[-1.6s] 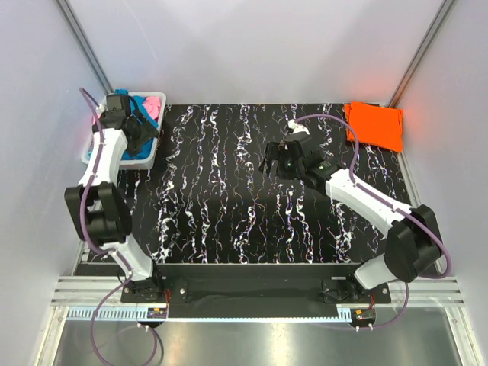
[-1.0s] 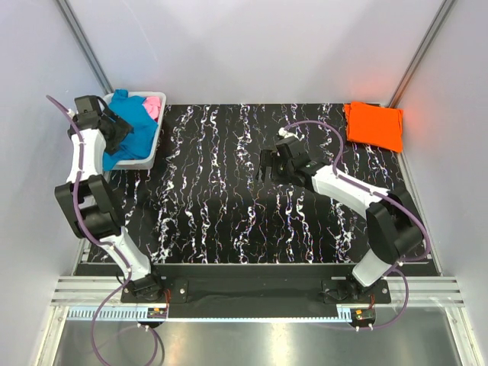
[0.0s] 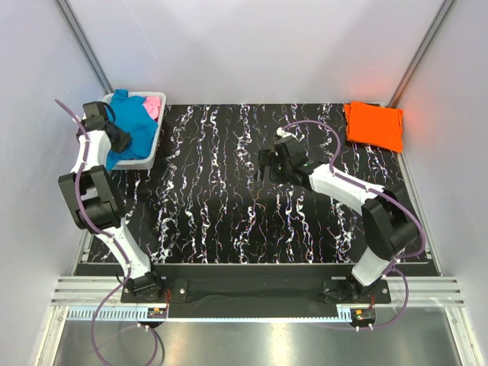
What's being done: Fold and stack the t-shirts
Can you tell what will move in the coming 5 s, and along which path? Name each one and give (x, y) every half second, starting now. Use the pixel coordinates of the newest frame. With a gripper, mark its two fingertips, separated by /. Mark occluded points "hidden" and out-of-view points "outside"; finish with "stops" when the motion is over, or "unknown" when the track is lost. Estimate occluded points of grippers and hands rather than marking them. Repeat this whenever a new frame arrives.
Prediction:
blue t-shirt: (127, 130) (127, 130) (176, 131) (289, 179) (319, 231) (319, 231) (319, 231) (316, 230) (303, 224) (282, 215) (272, 211)
robot's left gripper: (127, 146)/(129, 143) (133, 139)/(133, 139) (202, 105)/(202, 105) (197, 129)/(224, 128) (202, 162)/(227, 160) (268, 221)/(275, 223) (280, 237)/(298, 242) (286, 235)/(289, 235) (260, 206)/(260, 206) (205, 184)/(228, 180) (204, 205)/(223, 201)
robot's right gripper: (257, 178)/(279, 179) (258, 177)/(280, 178) (299, 155)/(323, 165) (320, 150)/(343, 164) (313, 171)/(337, 183) (318, 199)/(341, 211) (319, 201)/(342, 213) (320, 199)/(343, 212) (318, 201)/(342, 214) (313, 202)/(336, 214) (311, 204)/(334, 216)

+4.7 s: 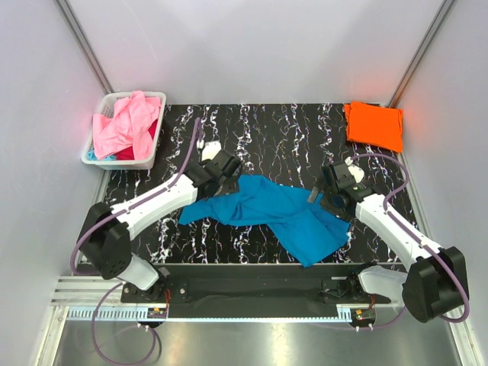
blue t-shirt: (272, 211) (272, 211) (272, 211) (272, 211) (271, 211) (269, 209) (263, 205) (258, 201) (260, 201) (266, 201) (269, 201)
robot's left gripper: (207, 191)/(230, 187) (210, 211)/(224, 209) (220, 217)/(234, 214) (221, 223)/(227, 222) (223, 205)/(223, 205) (216, 174)/(216, 174) (200, 155)/(200, 155) (205, 139)/(215, 136) (189, 138)/(201, 134) (193, 179)/(202, 174) (188, 199)/(196, 196)
robot's right gripper: (313, 203)/(335, 215) (310, 204)/(333, 216) (310, 205)/(332, 216) (310, 204)/(333, 216) (311, 206)/(333, 218) (312, 210)/(321, 215) (301, 204)/(315, 210) (292, 203)/(308, 210) (296, 212)/(296, 212) (305, 207)/(305, 207) (320, 208)/(320, 208)

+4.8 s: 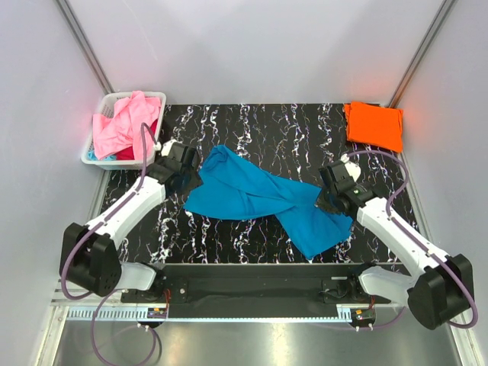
blue t-shirt: (269, 201) (269, 201) (269, 201) (269, 201) (269, 201) (283, 200) (279, 182) (271, 183) (245, 207) stops
robot's left gripper: (189, 188)/(198, 183) (181, 208)/(187, 205) (180, 212)/(188, 208) (183, 209)/(191, 204) (189, 205)/(189, 205) (180, 168)/(180, 168) (174, 142)/(174, 142) (161, 137)/(161, 137) (160, 165)/(160, 165) stops
robot's right gripper: (320, 205)/(320, 205) (319, 208)/(319, 208) (319, 209)/(319, 209) (318, 208)/(318, 208) (317, 207)/(317, 207) (333, 189)/(333, 189) (361, 154)/(361, 154) (360, 156)/(360, 156) (284, 198)/(284, 198) (282, 184)/(296, 188) (300, 191)/(311, 195)

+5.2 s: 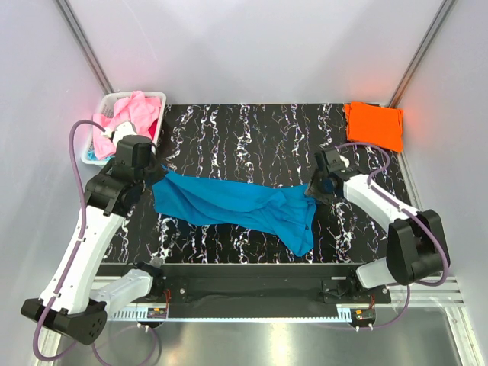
blue t-shirt: (244, 207) (244, 207) (246, 206) (248, 204) (249, 203) (258, 184) (259, 189) (251, 211) (274, 163) (284, 171) (267, 205)
robot's left gripper: (160, 167)/(160, 167) (160, 168)/(160, 168) (160, 168)/(160, 168) (160, 168)/(160, 168) (162, 167)/(162, 167) (148, 135)/(148, 135) (116, 155)/(116, 155) (153, 110)/(153, 110) (170, 111)/(170, 111) (136, 149)/(136, 149) (147, 131)/(147, 131)
robot's right gripper: (306, 196)/(315, 201) (299, 196)/(310, 203) (300, 199)/(307, 204) (304, 203)/(304, 203) (324, 165)/(324, 165) (355, 137)/(355, 137) (412, 153)/(412, 153) (357, 95)/(357, 95) (353, 85)/(353, 85) (413, 128)/(413, 128) (371, 104)/(371, 104)

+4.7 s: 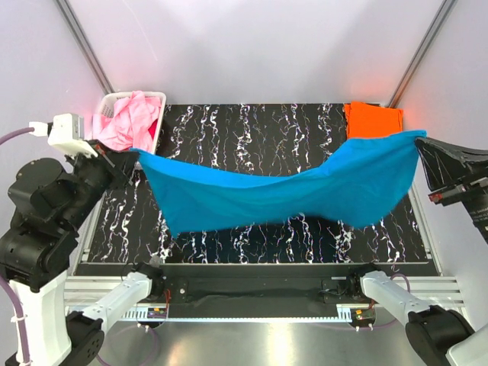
blue t-shirt: (279, 191) (260, 214) (255, 203) (257, 181) (257, 181) (257, 181) (255, 183) (251, 185) (251, 191) (250, 201) (250, 205)
robot's left gripper: (138, 149)/(138, 149) (183, 134)/(183, 134) (194, 132)/(195, 131) (177, 141)/(191, 131) (189, 149)/(204, 138) (206, 185)/(220, 179) (198, 195)/(212, 191) (193, 205)/(205, 201) (192, 214)/(205, 210) (193, 225)/(206, 221) (185, 180)/(202, 172)
robot's right gripper: (418, 132)/(418, 132) (331, 112)/(331, 112) (325, 106)/(325, 106) (310, 101)/(321, 102) (311, 147)/(322, 152) (298, 195)/(308, 201) (297, 203)/(307, 209) (303, 194)/(315, 199) (309, 199)/(319, 203) (315, 217)/(325, 221) (317, 164)/(332, 171)

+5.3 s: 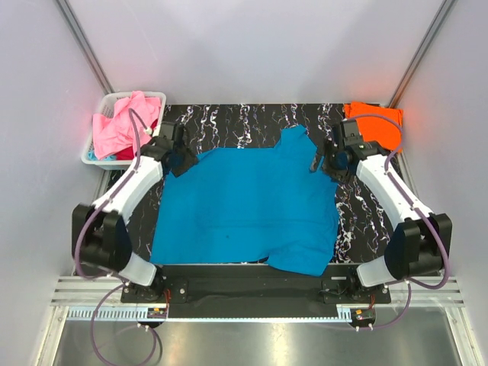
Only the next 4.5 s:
robot's left gripper: (187, 169)/(196, 163) (186, 167)/(190, 163) (174, 172)/(182, 165) (176, 171)/(178, 169) (177, 168)/(177, 168) (175, 152)/(175, 152) (180, 155)/(180, 155) stops
robot's right gripper: (312, 171)/(331, 179) (311, 180)/(330, 187) (309, 182)/(327, 189) (309, 182)/(327, 189) (309, 185)/(327, 191) (309, 142)/(325, 150) (301, 125)/(311, 129) (309, 140)/(310, 140) (318, 142)/(318, 142) (316, 137)/(324, 140)

